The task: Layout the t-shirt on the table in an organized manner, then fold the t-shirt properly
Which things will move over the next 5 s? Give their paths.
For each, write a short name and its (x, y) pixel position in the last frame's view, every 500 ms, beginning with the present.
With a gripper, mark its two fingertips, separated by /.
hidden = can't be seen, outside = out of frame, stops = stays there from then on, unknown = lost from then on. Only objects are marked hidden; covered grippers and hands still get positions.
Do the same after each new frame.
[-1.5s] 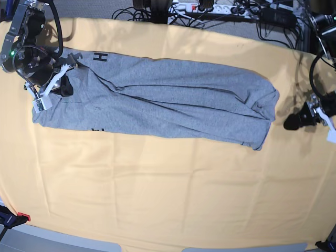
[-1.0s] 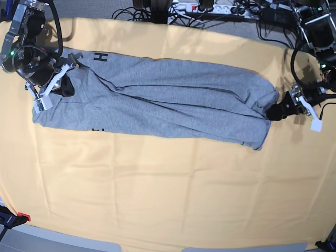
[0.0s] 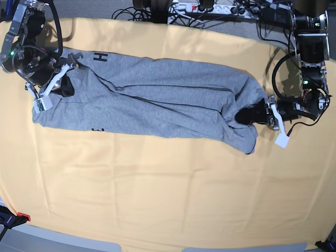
grey printed t-shirt: (149, 98) (150, 99) (150, 99) (150, 99) (154, 98) (154, 98) (147, 96) (131, 94) (126, 96) (122, 95) (120, 95)
robot's left gripper: (231, 109)/(230, 108) (252, 118)/(246, 118) (242, 124)/(234, 126) (239, 122)/(238, 123) (260, 119)/(259, 119) (260, 119)/(259, 119) (237, 117)/(236, 116) (183, 97)/(183, 96) (151, 113)/(150, 112) (142, 123)/(140, 122) (134, 129)/(133, 128)

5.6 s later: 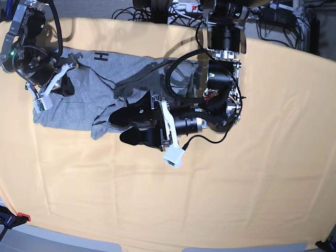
grey printed t-shirt: (118, 94) (118, 94) (118, 94) (118, 94) (117, 93) (117, 92) (117, 92) (117, 92) (117, 92) (115, 92) (105, 93)
robot's left gripper: (124, 137)/(113, 120) (158, 150)/(158, 150) (209, 143)/(208, 143) (185, 108)/(184, 108) (153, 89)/(153, 89) (138, 79)/(138, 78) (203, 137)/(202, 136) (249, 137)/(249, 136) (257, 137)/(257, 137) stops
robot's right gripper: (75, 96)/(75, 96) (75, 96)/(75, 96) (76, 96)/(75, 97) (77, 96)/(76, 96) (77, 96)/(76, 96) (77, 96)/(76, 96) (66, 115)/(56, 119) (45, 88)/(30, 87) (59, 85)/(48, 85) (76, 84)/(74, 84) (48, 100)/(46, 100)

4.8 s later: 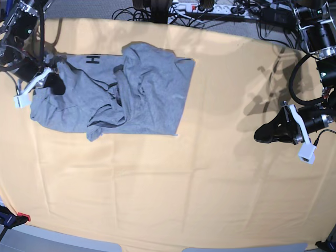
grey printed t-shirt: (113, 93) (101, 94) (119, 94) (144, 95) (163, 91) (168, 88) (168, 88) (168, 88) (167, 89) (161, 98) (161, 111)
robot's left gripper: (257, 137)/(257, 137) (257, 137)/(257, 137) (257, 137)/(257, 137) (257, 137)/(257, 136) (257, 136)/(257, 136) (254, 136)/(254, 136) (199, 96)/(199, 96) (142, 42)/(142, 41) (158, 43)/(158, 42) (174, 71)/(174, 70) (194, 121)/(194, 120)
robot's right gripper: (62, 96)/(60, 96) (52, 103)/(48, 105) (108, 100)/(105, 103) (176, 93)/(173, 100) (160, 103)/(142, 130) (138, 102)/(129, 111) (133, 131)/(132, 132) (146, 137)/(145, 138) (149, 126)/(149, 126) (128, 114)/(128, 115) (123, 104)/(122, 104)

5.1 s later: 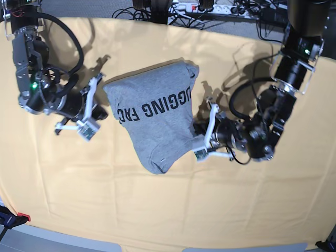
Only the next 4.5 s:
grey printed t-shirt: (162, 114) (162, 114) (165, 112) (166, 107) (166, 101) stops
robot's left gripper: (199, 126)/(199, 126) (238, 173)/(238, 173) (262, 155)/(262, 155) (260, 153)/(260, 153) (257, 148)/(256, 148) (239, 82)/(239, 82) outside outside outside (200, 18)/(200, 18)
robot's right gripper: (111, 115)/(111, 115) (113, 110)/(113, 111) (124, 95)/(123, 96) (141, 60)/(141, 60) (124, 93)/(124, 94) (95, 62)/(94, 63) outside outside outside (119, 4)/(119, 4)

